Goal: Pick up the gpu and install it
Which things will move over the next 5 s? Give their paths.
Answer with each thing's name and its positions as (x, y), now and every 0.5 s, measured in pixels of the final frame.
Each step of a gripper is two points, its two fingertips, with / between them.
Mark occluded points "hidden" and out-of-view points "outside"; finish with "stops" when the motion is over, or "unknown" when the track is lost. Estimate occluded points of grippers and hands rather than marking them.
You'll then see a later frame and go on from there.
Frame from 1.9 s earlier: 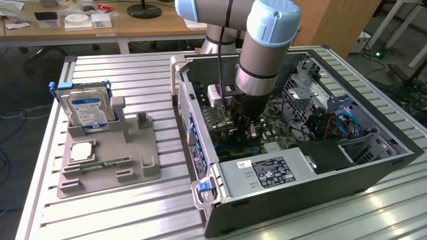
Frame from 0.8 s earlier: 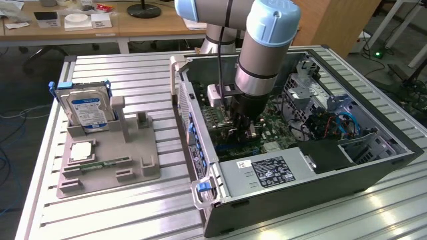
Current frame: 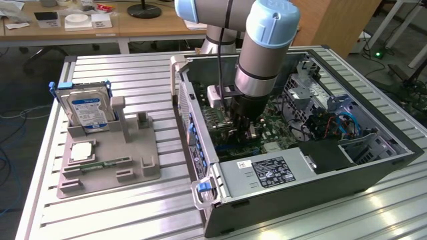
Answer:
gripper: (235, 138)/(237, 144) (235, 138)/(237, 144) (235, 138)/(237, 144) (235, 139)/(237, 144) (235, 140)/(237, 145) (235, 140)/(237, 145) (234, 138)/(237, 146) (236, 133)/(239, 141) (238, 128)/(241, 136) (239, 122)/(243, 131) (240, 121)/(243, 129)

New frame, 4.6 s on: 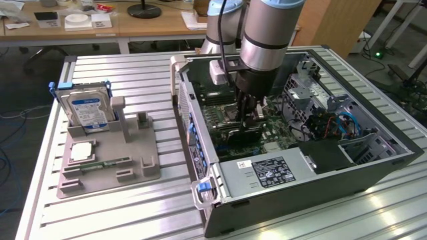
gripper: (240, 122)/(243, 130) (240, 121)/(243, 129) (241, 125)/(242, 126) (241, 125)/(241, 125) (241, 125)/(241, 125) (241, 125)/(241, 125) (240, 125)/(241, 125) (237, 126)/(237, 126) (236, 125)/(236, 125) stops

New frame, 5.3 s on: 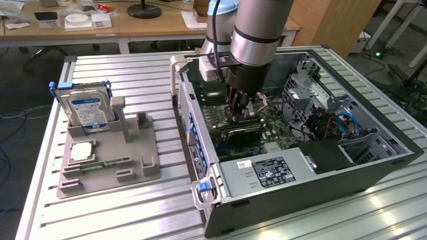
gripper: (232, 124)/(232, 124) (227, 125)/(227, 125) (221, 125)/(221, 126) (219, 124)/(219, 124) (214, 124)/(214, 124) (212, 124)/(212, 124) (209, 123)/(209, 123) (208, 123)/(208, 124) (207, 124)/(207, 124) (206, 125)/(206, 126) (209, 127)/(209, 127)

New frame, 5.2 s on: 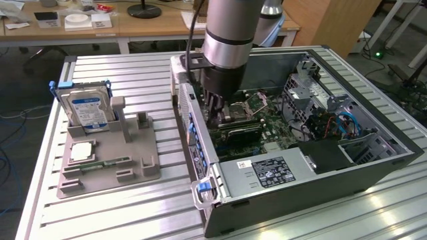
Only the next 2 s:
gripper: (212, 127)/(212, 128) (218, 128)/(219, 128) (225, 127)/(225, 127) (229, 127)/(229, 127) (231, 127)/(232, 127)

